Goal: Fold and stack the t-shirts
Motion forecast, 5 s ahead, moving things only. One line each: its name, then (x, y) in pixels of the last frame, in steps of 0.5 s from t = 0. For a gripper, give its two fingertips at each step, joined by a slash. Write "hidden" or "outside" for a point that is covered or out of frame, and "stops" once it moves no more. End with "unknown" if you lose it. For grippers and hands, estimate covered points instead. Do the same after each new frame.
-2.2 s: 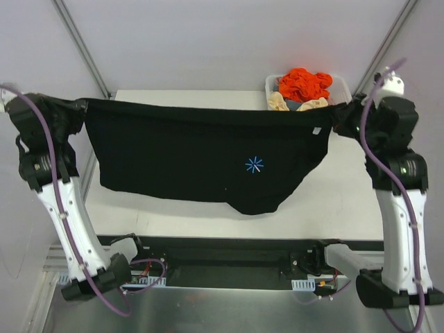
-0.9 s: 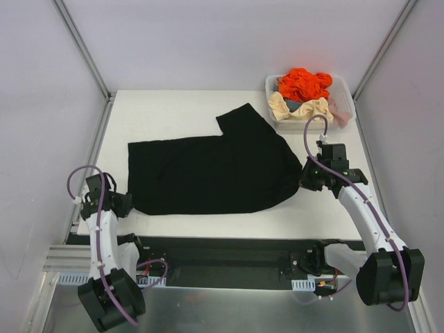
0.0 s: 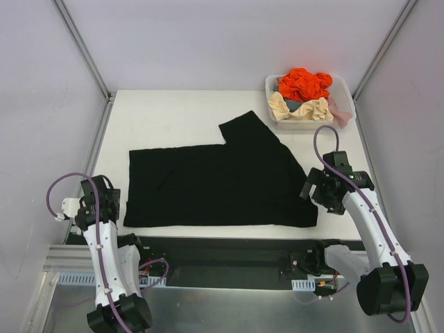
black t-shirt: (222, 182) (222, 182) (222, 182) (222, 184) (221, 191) stops
robot's left gripper: (112, 225)/(114, 199) (136, 202)/(145, 179) (138, 213)/(148, 192) (135, 217)/(143, 195) (124, 208)/(132, 184) (124, 168)/(138, 148) (123, 155)/(137, 138) (125, 160)/(139, 145) (123, 163)/(138, 148) (123, 160)/(137, 146) (124, 159)/(133, 150)
robot's right gripper: (303, 198)/(327, 209) (281, 192)/(303, 199) (274, 193)/(295, 200) (274, 200)/(294, 209) (275, 176)/(296, 181) (245, 120)/(266, 118) (235, 119)/(254, 116) (235, 123)/(254, 121) (240, 127)/(248, 126) (245, 127)/(245, 127) (242, 128)/(242, 128)

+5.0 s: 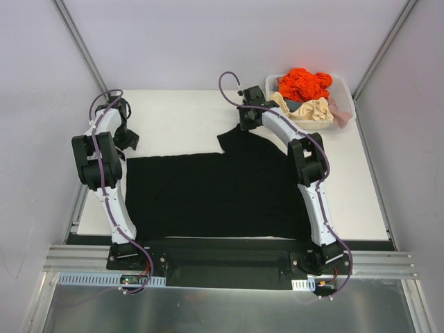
black t-shirt: (221, 191) (221, 188) (225, 175) (224, 170) (225, 173) (227, 179) stops
robot's left gripper: (124, 160)/(133, 150) (131, 157)/(131, 157) (129, 144)/(129, 144) (132, 150)/(132, 150) (131, 163)/(131, 163) (132, 176)/(132, 176) (130, 183)/(131, 182) (120, 183)/(136, 165) (143, 182)/(159, 166) (141, 186)/(159, 172) (136, 188)/(154, 175)
robot's right gripper: (242, 128)/(242, 128) (245, 127)/(245, 127) (253, 99)/(253, 99) (251, 117)/(251, 117) (259, 127)/(259, 127) (273, 145)/(273, 145) (274, 167)/(276, 167) (269, 172)/(291, 171) (255, 155)/(274, 155) (256, 177)/(275, 176) (265, 188)/(285, 186)

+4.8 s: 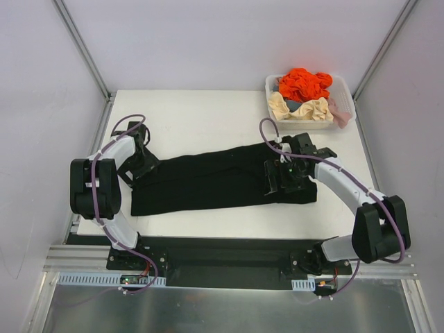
black t-shirt: (228, 180) (228, 180) (228, 180) (228, 180) (228, 180) (228, 180) (228, 180) (228, 180) (228, 180) (207, 178) (195, 174)
robot's left gripper: (136, 188)/(154, 175) (136, 188)/(154, 175) (136, 188)/(154, 175) (136, 188)/(154, 175) (136, 188)/(154, 174) (135, 186)/(153, 172) (136, 186)/(154, 171) (138, 183)/(156, 168) (162, 168)/(182, 156) (158, 202)/(179, 191) (164, 215)/(184, 202)
robot's right gripper: (265, 192)/(284, 191) (257, 161)/(276, 159) (252, 162)/(271, 161) (249, 171)/(267, 170) (237, 181)/(254, 176) (240, 179)/(256, 172) (237, 171)/(254, 164) (226, 185)/(242, 178) (255, 170)/(275, 174) (241, 163)/(260, 168) (216, 134)/(233, 138)

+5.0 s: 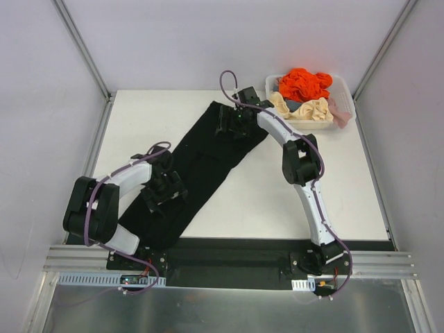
black t-shirt: (194, 173) (214, 162) (214, 162) (214, 162) (214, 162) (219, 162) (231, 165) (231, 165) (231, 165) (231, 166) (230, 171)
robot's left gripper: (166, 215)/(187, 203) (212, 198)/(233, 191) (222, 201)/(244, 195) (180, 199)/(202, 192) (150, 202)/(169, 187) (152, 202)/(171, 186) (168, 217)/(187, 203) (183, 225)/(197, 216) (192, 230)/(197, 228) (196, 229)/(196, 229) (194, 235)/(194, 235)
robot's right gripper: (217, 133)/(233, 137) (231, 111)/(246, 117) (227, 107)/(243, 108) (212, 125)/(229, 122) (193, 198)/(208, 191) (213, 202)/(228, 197) (233, 203)/(250, 196) (245, 223)/(261, 214) (249, 238)/(264, 235) (248, 239)/(252, 239) (248, 248)/(248, 248)

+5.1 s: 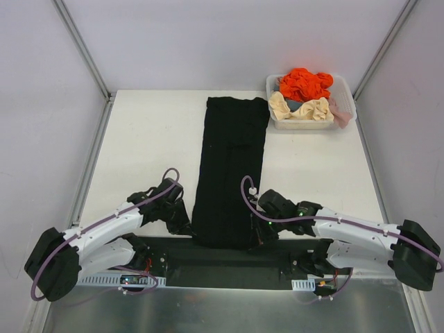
black t-shirt: (230, 172) (232, 159) (233, 147) (234, 143) (234, 141) (234, 141) (234, 141) (234, 143) (227, 155) (224, 162) (224, 162)
robot's left gripper: (195, 233)/(195, 233) (203, 195)/(203, 195) (209, 153)/(209, 153) (214, 133)/(214, 133) (215, 133)/(215, 133) (205, 138)/(224, 132) (207, 156)/(224, 148) (210, 173)/(226, 164) (201, 195)/(216, 186) (186, 181)/(204, 173) (178, 205)/(195, 196)
robot's right gripper: (249, 248)/(249, 248) (253, 206)/(253, 206) (259, 172)/(259, 172) (260, 150)/(260, 150) (258, 147)/(258, 147) (247, 144)/(266, 145) (237, 162)/(253, 165) (236, 174)/(251, 177) (239, 192)/(253, 195) (258, 164)/(276, 161) (251, 195)/(269, 200)

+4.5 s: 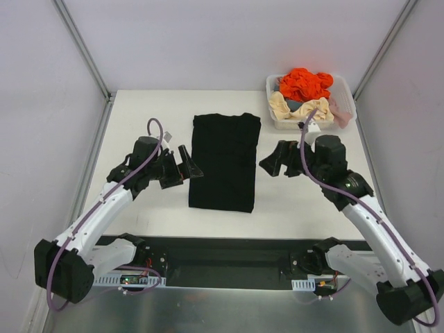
black t-shirt: (224, 162) (224, 162) (224, 162) (224, 162) (224, 163) (222, 169) (222, 175) (221, 171) (222, 166) stops
robot's left gripper: (184, 181)/(202, 173) (178, 205)/(195, 197) (190, 204)/(195, 201) (195, 203)/(195, 203) (195, 203)/(195, 203) (189, 201)/(189, 201) (183, 183)/(183, 183) (191, 155)/(191, 155) (200, 134)/(200, 134) (194, 136)/(207, 128) (200, 133)/(218, 123)
robot's right gripper: (260, 163)/(279, 160) (251, 196)/(268, 201) (246, 208)/(261, 212) (245, 211)/(253, 213) (249, 211)/(249, 211) (249, 209)/(249, 209) (253, 198)/(253, 198) (257, 173)/(257, 173) (257, 153)/(257, 153) (251, 147)/(264, 153) (244, 154)/(262, 160)

